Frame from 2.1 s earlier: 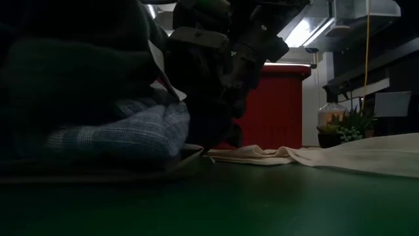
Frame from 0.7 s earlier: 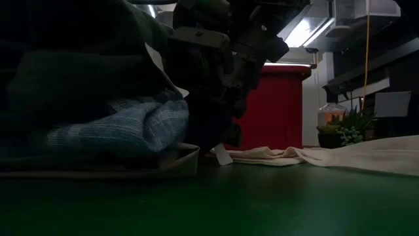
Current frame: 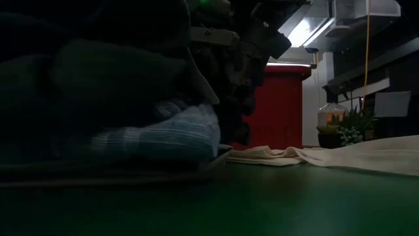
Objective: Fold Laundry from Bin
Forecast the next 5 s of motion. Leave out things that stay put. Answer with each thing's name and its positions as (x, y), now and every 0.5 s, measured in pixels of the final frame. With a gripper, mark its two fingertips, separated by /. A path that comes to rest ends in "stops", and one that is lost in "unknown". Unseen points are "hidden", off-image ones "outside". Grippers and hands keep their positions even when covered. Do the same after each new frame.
stack of folded clothes: (98, 87) (95, 87) (101, 86) (108, 85) (107, 80) (104, 68) (101, 51) (100, 37) (106, 33) (111, 48) (111, 57)
right gripper: (183, 156)/(160, 105) (185, 156)/(162, 108) (186, 155)/(170, 118) (187, 155)/(177, 128) (185, 149)/(175, 123) (181, 132)/(172, 106) (177, 109)/(169, 82) (174, 85)/(166, 60) (179, 72)/(172, 47) (187, 76)/(181, 51) (191, 77)/(184, 52)

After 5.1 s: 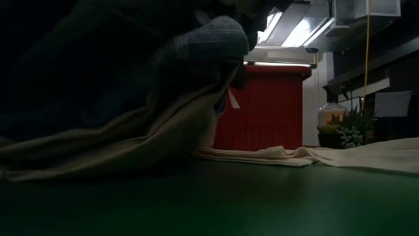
stack of folded clothes: (111, 58) (118, 59) (130, 72) (125, 37) (139, 21) (156, 10) (173, 2) (183, 3) (189, 15) (194, 35) (197, 58)
left gripper: outside outside outside outside outside outside outside outside (158, 19)/(163, 9) (167, 41)/(173, 30) (170, 66)/(176, 56)
right gripper: (191, 77)/(185, 52) (196, 77)/(190, 52) (209, 108)/(203, 82) (197, 64)/(191, 41) (197, 40)/(191, 22) (199, 20)/(194, 8) (203, 5)/(200, 0) (209, 6)/(205, 1) (214, 22)/(210, 12) (217, 43)/(213, 33) (219, 66)/(214, 56)

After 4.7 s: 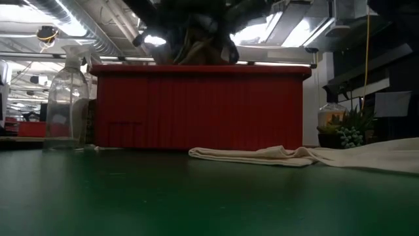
stack of folded clothes: (195, 43) (198, 69) hidden hidden hidden hidden hidden hidden hidden hidden hidden
left gripper: (169, 50)/(174, 39) (172, 76)/(177, 67) (169, 90)/(177, 81) (166, 99)/(176, 90) (161, 89)/(171, 82) (160, 80)/(169, 76) (175, 82)/(182, 80) (179, 95)/(185, 93) (182, 108)/(187, 106) (180, 84)/(185, 82) (190, 83)/(195, 81)
right gripper: (217, 51)/(213, 41) (219, 76)/(215, 67) (223, 91)/(216, 83) (228, 101)/(220, 93) (240, 91)/(232, 84) (246, 82)/(238, 78) (228, 83)/(223, 81) (228, 96)/(223, 94) (229, 110)/(224, 108) (223, 85)/(217, 83) (218, 83)/(213, 81)

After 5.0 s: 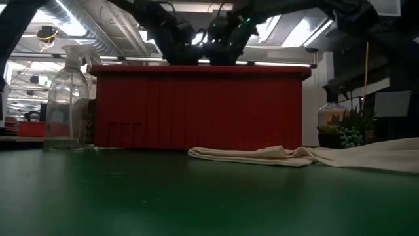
left gripper: (190, 83)/(195, 81) (186, 98)/(192, 96) (185, 95)/(190, 93) (184, 82)/(190, 80) (182, 94)/(188, 93) (169, 63)/(174, 61) (149, 17)/(155, 14) outside outside outside (84, 11)/(87, 8)
right gripper: (218, 83)/(213, 81) (217, 100)/(212, 98) (219, 96)/(213, 95) (224, 82)/(219, 80) (227, 97)/(222, 95) (237, 67)/(231, 65) (254, 20)/(249, 17) outside outside outside outside

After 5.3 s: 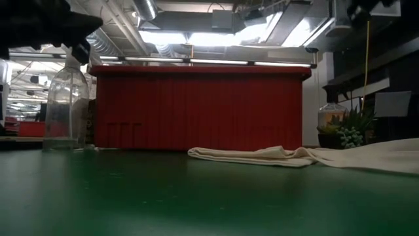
left gripper: (101, 24)/(103, 20) (102, 27)/(103, 24) (101, 25)/(102, 22) (101, 25)/(102, 22) (92, 16)/(93, 13) (83, 8)/(84, 4) (79, 4)/(81, 1) (72, 1)/(73, 0) (66, 0)/(68, 0) (81, 8)/(83, 5) (102, 40)/(104, 36)
right gripper: (347, 0)/(350, 0) (322, 43)/(325, 38) (333, 58)/(335, 52) (333, 58)/(335, 52) (335, 58)/(337, 52) (337, 58)/(339, 52) (338, 58)/(340, 52) (338, 58)/(340, 52) (338, 58)/(340, 53) (333, 61)/(334, 57) (329, 63)/(330, 59)

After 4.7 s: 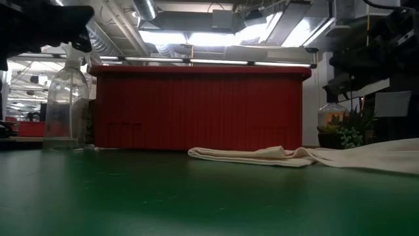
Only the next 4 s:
left gripper: (92, 13)/(93, 9) (109, 58)/(111, 54) (109, 58)/(111, 54) (109, 58)/(111, 54) (107, 55)/(109, 52) stops

